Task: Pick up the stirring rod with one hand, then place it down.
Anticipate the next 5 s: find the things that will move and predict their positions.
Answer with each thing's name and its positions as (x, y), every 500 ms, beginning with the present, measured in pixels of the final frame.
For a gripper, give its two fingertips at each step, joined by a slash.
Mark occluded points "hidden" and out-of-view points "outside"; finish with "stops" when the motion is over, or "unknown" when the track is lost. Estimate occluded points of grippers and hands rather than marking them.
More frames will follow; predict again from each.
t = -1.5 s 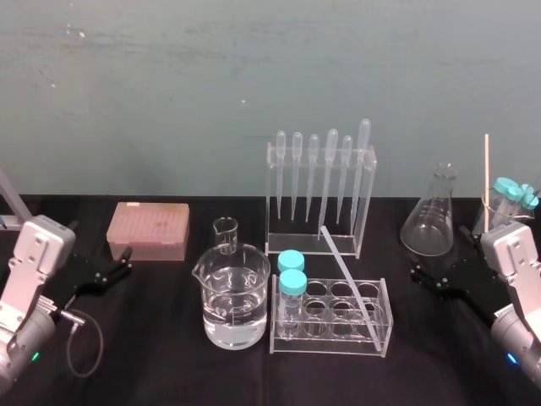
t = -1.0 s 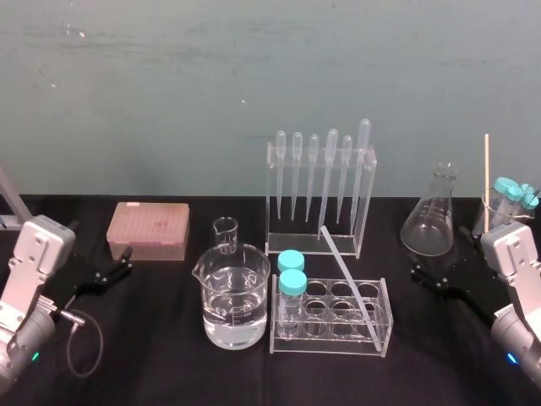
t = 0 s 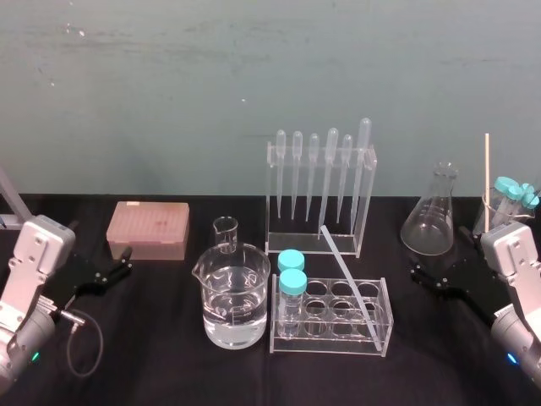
translucent white stirring rod: (351, 288) (351, 288) (351, 288) (351, 288) (351, 288) (351, 288) (351, 288) (352, 287) (356, 278) (358, 241) (374, 203)
robot's right gripper: (411, 253)/(457, 230) (411, 253)/(457, 230) (405, 207)/(457, 178) (334, 228)/(372, 194) (316, 256)/(347, 232) (314, 265)/(345, 243) (317, 262)/(342, 243) (325, 256)/(336, 248) (331, 254)/(334, 252) (337, 227)/(340, 225) (362, 150)/(365, 147)

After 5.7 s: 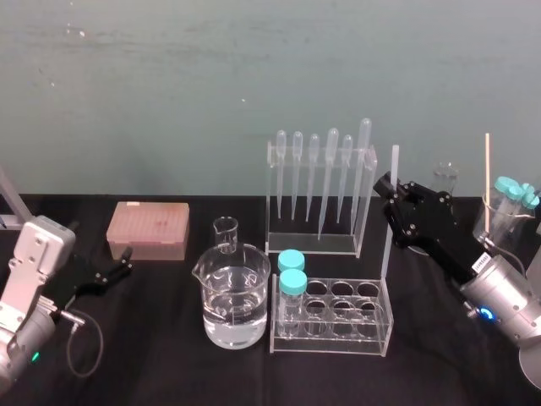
translucent white stirring rod: (390, 211) (389, 210) (389, 209) (389, 209) (389, 209) (389, 209) (389, 209) (389, 209) (389, 209) (378, 230) (367, 252)
robot's right gripper: (379, 178)/(382, 176) (378, 177)/(381, 174) (378, 176)/(381, 174) (378, 176)/(381, 174) (378, 176)/(381, 174) (378, 176)/(381, 174) (377, 176)/(381, 174) (378, 176)/(381, 174) (378, 176)/(381, 174) (367, 196)/(370, 193) (352, 219)/(355, 216)

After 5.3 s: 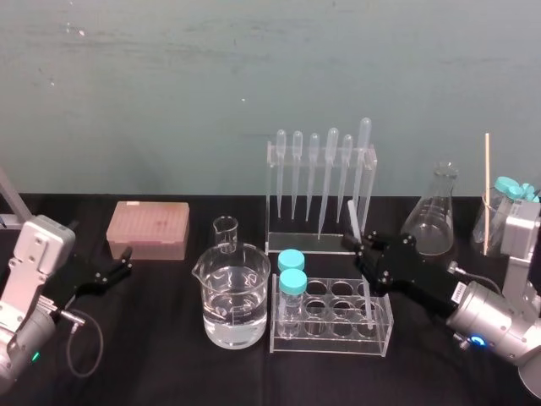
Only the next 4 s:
translucent white stirring rod: (360, 265) (357, 270) (354, 276) (353, 280) (353, 284) stops
robot's right gripper: (342, 235)/(345, 232) (330, 250)/(333, 247) (330, 251)/(332, 247) (324, 254)/(333, 241) (317, 262)/(338, 233) (344, 184)/(377, 153) (397, 216)/(435, 206) (396, 241)/(434, 233) (396, 238)/(433, 230)

